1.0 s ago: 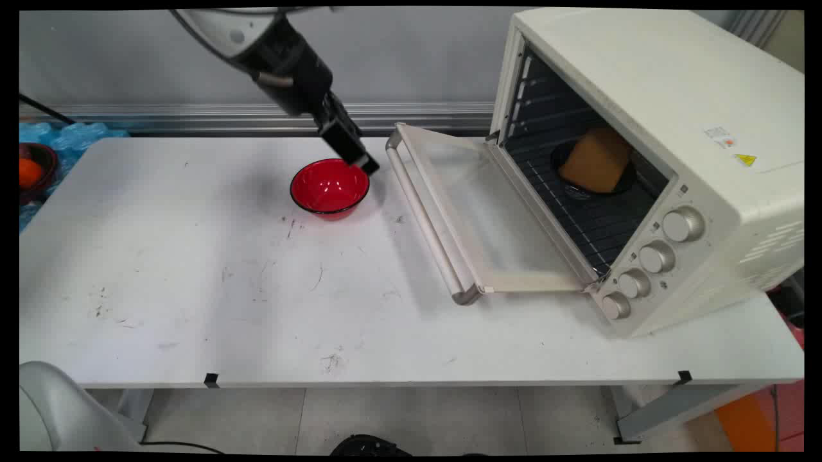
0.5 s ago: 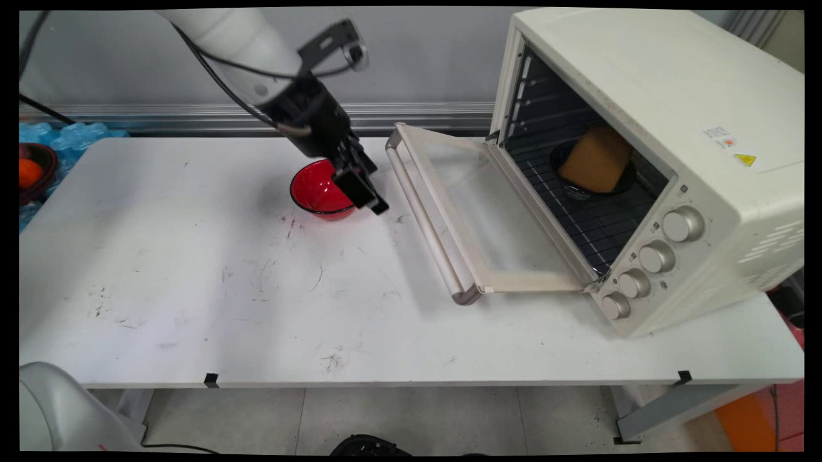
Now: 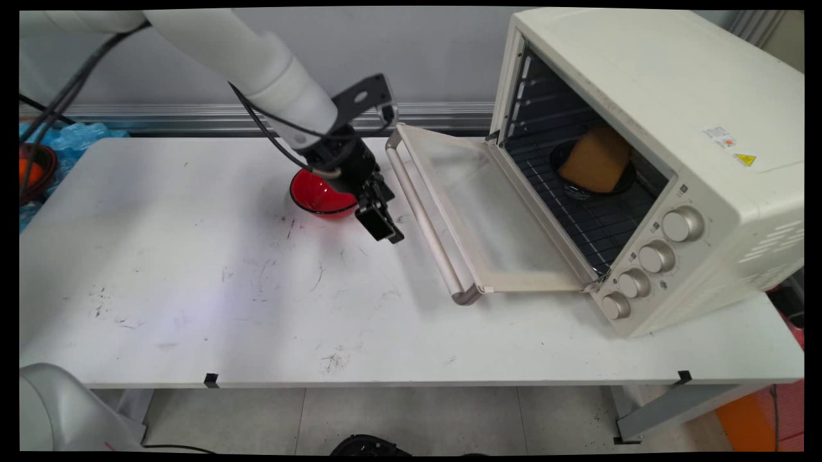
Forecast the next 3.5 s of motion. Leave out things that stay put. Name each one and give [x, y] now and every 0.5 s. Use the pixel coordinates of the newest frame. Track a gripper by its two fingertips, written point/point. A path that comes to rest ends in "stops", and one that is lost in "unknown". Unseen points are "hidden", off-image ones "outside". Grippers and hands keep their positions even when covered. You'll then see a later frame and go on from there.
glass oven door with handle: [482, 213] [482, 213] [482, 213] [482, 213] [485, 210] [495, 201] [510, 189] [525, 176]
black robot gripper: [397, 239]/[389, 198] [408, 251]/[400, 211] [419, 255]/[410, 217] [423, 249]/[417, 231] [428, 243]/[424, 236] [441, 228]/[438, 222] [462, 202]/[459, 196] [482, 176]/[479, 170]

